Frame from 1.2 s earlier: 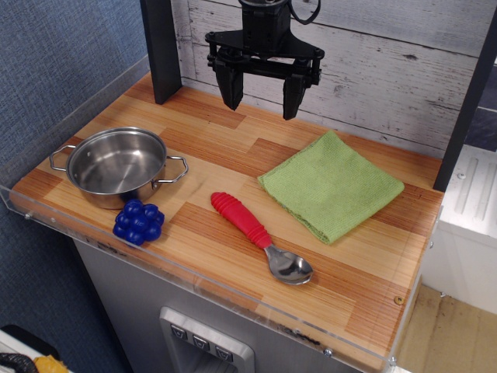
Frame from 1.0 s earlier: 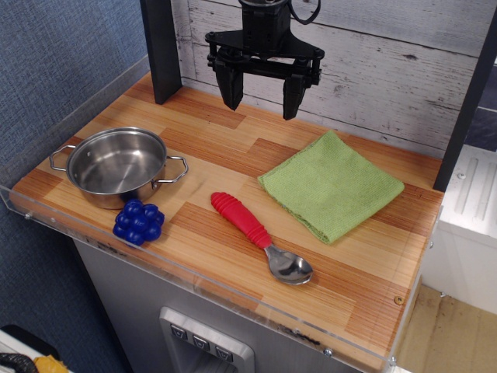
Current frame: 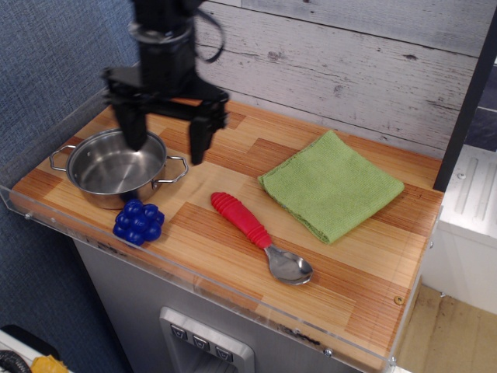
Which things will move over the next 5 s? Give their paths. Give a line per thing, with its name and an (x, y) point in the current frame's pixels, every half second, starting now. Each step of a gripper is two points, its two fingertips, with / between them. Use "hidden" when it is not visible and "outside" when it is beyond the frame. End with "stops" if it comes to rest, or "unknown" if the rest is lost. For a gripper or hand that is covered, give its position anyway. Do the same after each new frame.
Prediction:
blue toy grapes: (139, 222) (139, 222) (139, 222) (138, 222) (139, 221) (140, 219) (143, 192) (130, 152) (114, 138) (115, 154) (115, 170)
black robot gripper: (136, 150)/(196, 164) (118, 182)/(177, 193) (106, 206)/(163, 215) (102, 219)/(160, 227) (107, 227)/(162, 232) (114, 224)/(159, 228) (119, 197)/(163, 201) (105, 159)/(149, 160) (89, 145)/(132, 143) (88, 159)/(132, 156) (86, 173)/(133, 169)

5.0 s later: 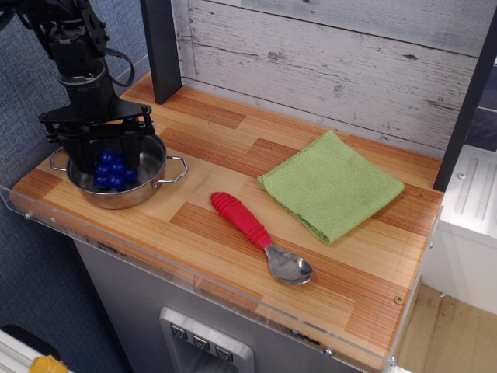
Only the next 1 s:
black robot gripper: (86, 173)/(133, 169) (78, 154)/(136, 150) (91, 99)/(149, 96)

